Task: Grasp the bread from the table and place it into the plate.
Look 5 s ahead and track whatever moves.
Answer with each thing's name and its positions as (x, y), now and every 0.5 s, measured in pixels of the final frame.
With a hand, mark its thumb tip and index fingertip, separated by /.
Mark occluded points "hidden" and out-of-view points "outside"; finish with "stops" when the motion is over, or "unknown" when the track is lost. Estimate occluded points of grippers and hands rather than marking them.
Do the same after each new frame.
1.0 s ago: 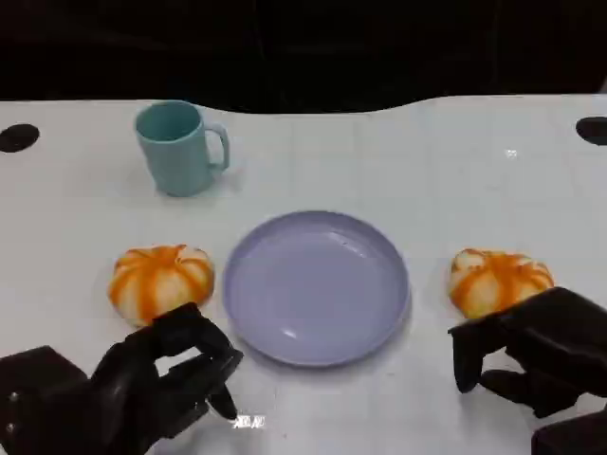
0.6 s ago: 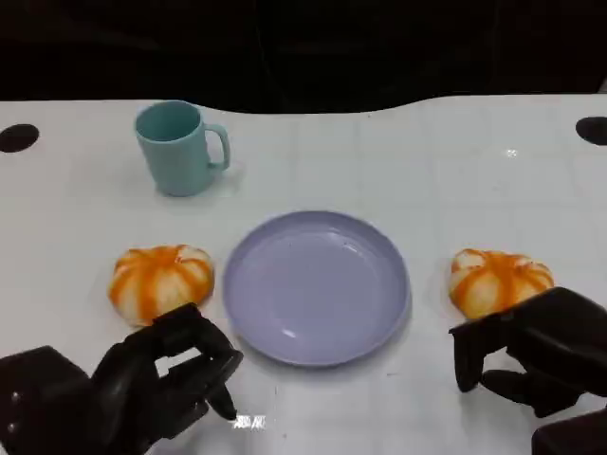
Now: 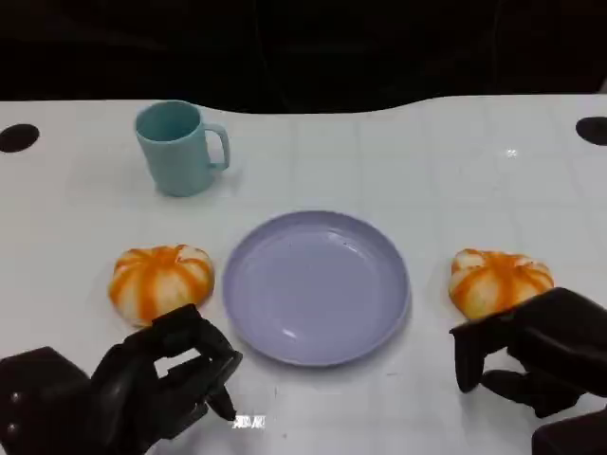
orange-striped bread roll: (501, 289) (501, 289) (501, 289) (501, 289) (501, 289) (501, 289) (501, 289) (501, 289) (489, 282) (479, 261) (469, 239)
right robot hand: (482, 378)/(465, 390) (480, 373)/(463, 385) (476, 351)/(440, 333) (493, 335)/(449, 272) (520, 333)/(463, 236) (537, 341)/(471, 241) (537, 335)/(471, 250) (523, 331)/(465, 262) (499, 313)/(445, 262) (483, 296)/(439, 247) (467, 279)/(433, 232)

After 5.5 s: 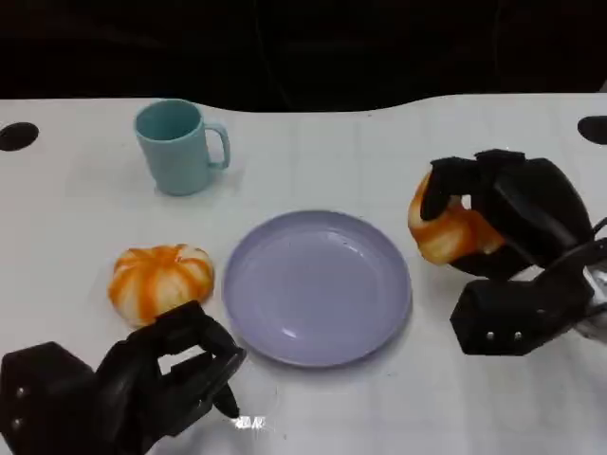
orange-striped bread roll: (459, 217) (399, 227) (354, 244) (326, 263) (302, 279) (278, 295) stops
left robot hand: (243, 352)/(237, 415) (243, 352)/(238, 417) (245, 353)/(239, 417) (247, 354)/(240, 418) (248, 356)/(241, 420) (249, 357)/(241, 422) (251, 360)/(243, 424) (251, 360)/(244, 426) (249, 360)/(242, 426) (245, 359)/(236, 425) (242, 360)/(234, 425)
right robot hand: (451, 262)/(427, 217) (396, 272)/(371, 231) (355, 288)/(327, 249) (342, 295)/(309, 249) (341, 295)/(301, 235) (340, 294)/(294, 221) (400, 318)/(351, 253) (454, 355)/(419, 339) (476, 390)/(458, 397) (475, 386)/(459, 393) (475, 383)/(459, 391)

